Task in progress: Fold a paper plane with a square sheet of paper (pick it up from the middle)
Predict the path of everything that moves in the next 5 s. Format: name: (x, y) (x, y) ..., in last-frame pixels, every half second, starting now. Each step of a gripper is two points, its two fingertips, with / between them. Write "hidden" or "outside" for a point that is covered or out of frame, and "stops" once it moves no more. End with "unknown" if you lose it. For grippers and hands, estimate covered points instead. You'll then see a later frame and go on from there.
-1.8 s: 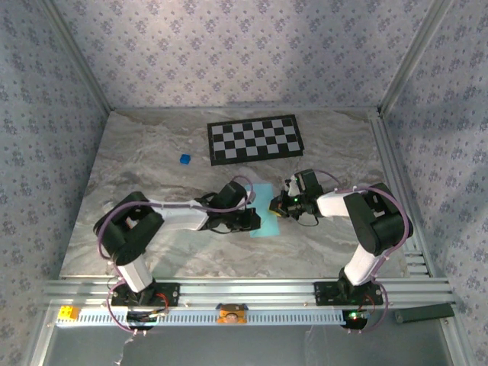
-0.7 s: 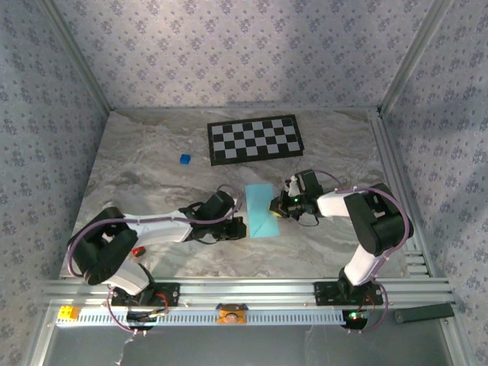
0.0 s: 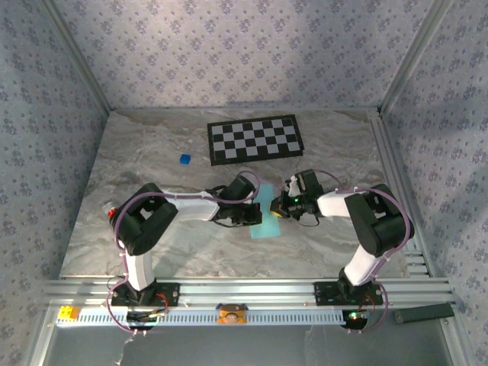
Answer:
robot's left gripper: (260, 222)/(260, 222) (260, 225)/(260, 225) (261, 224)/(261, 224) (257, 213)/(257, 213) (256, 211)/(256, 211) (254, 217)/(254, 217) stops
robot's right gripper: (270, 210)/(270, 210) (268, 206)/(268, 206) (278, 205)/(278, 205) (281, 204)/(286, 208) (278, 215)/(284, 218) (275, 220)/(281, 223) (272, 230)/(279, 233) (273, 236)/(281, 239) (262, 226)/(272, 231) (262, 217)/(271, 223) (263, 212)/(271, 217)

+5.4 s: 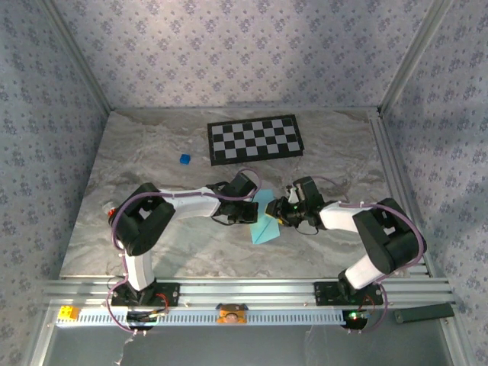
light blue paper: (264, 216) (264, 216) (264, 216) (264, 215) (272, 208) (285, 202) (294, 200) (274, 206) (255, 211) stops
robot's left gripper: (254, 220)/(254, 220) (254, 220)/(254, 220) (254, 220)/(254, 220) (253, 220)/(253, 220) (230, 202)/(239, 200) (216, 203)/(227, 200) (201, 203)/(215, 197) (179, 209)/(192, 201) (180, 212)/(193, 204) (204, 209)/(216, 204) (222, 210)/(231, 206)
robot's right gripper: (265, 212)/(271, 217) (268, 214)/(271, 216) (271, 213)/(272, 214) (271, 213)/(271, 213) (278, 204)/(278, 204) (288, 198)/(288, 198) (299, 197)/(299, 197) (261, 209)/(261, 209) (239, 213)/(248, 212) (263, 199)/(266, 200) (263, 211)/(264, 211)

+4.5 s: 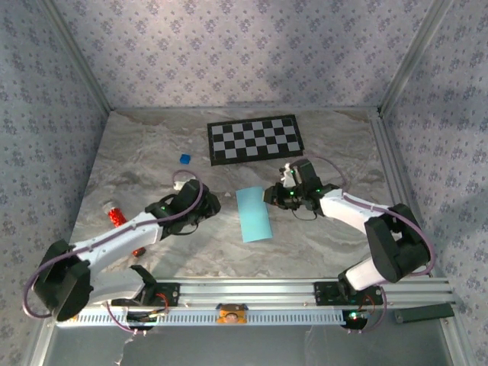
robot's left gripper: (203, 209)/(215, 204) (222, 210)/(231, 206) (226, 209)/(235, 205) (230, 210)/(238, 205) (234, 214)/(240, 210) (236, 215)/(241, 212) (237, 214)/(243, 212) (238, 214)/(242, 212) stops
robot's right gripper: (262, 199)/(265, 200) (263, 211)/(264, 211) (262, 216)/(262, 216) stops

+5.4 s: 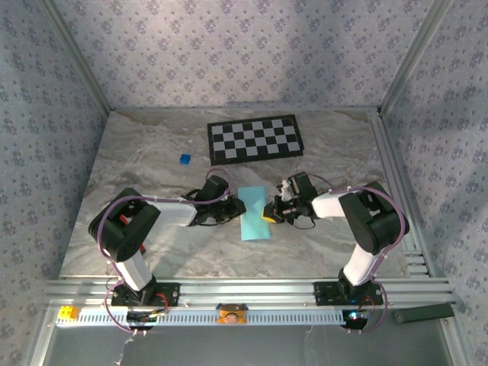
robot's right gripper: (262, 216)/(263, 216) (262, 216)/(263, 216) (262, 216)/(263, 216) (262, 216)/(263, 216) (265, 205)/(272, 208) (265, 204)/(275, 203) (254, 232)/(262, 222) (242, 246)/(249, 234) (244, 235)/(249, 228) stops

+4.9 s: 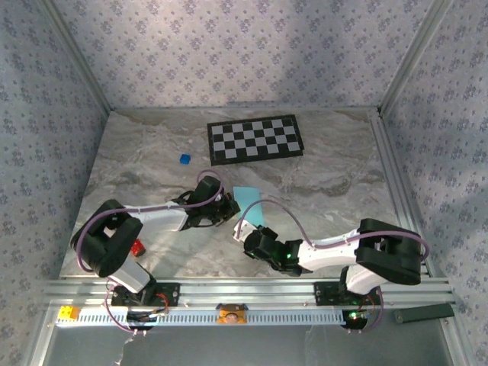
robot's left gripper: (239, 211)/(239, 210) (239, 211)/(239, 210) (239, 211)/(239, 210) (222, 213)/(232, 206) (226, 206)/(233, 202) (243, 196)/(248, 193) (249, 201)/(252, 200) stops
robot's right gripper: (247, 232)/(249, 229) (246, 232)/(248, 230) (246, 231)/(246, 231) (245, 234)/(245, 234) (248, 232)/(248, 232) (250, 227)/(250, 227) (251, 226)/(251, 226) (255, 223)/(255, 223) (258, 222)/(258, 222) stops

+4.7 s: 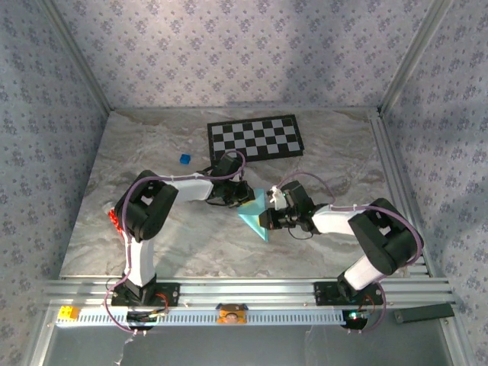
robot's left gripper: (250, 201)/(253, 200) (251, 201)/(253, 200) (251, 201)/(253, 200) (251, 201)/(253, 200) (251, 201)/(253, 200) (250, 200)/(254, 198) (247, 191)/(249, 190) (255, 215)/(255, 215) (255, 216)/(255, 216) (253, 220)/(253, 220) (251, 221)/(251, 221)

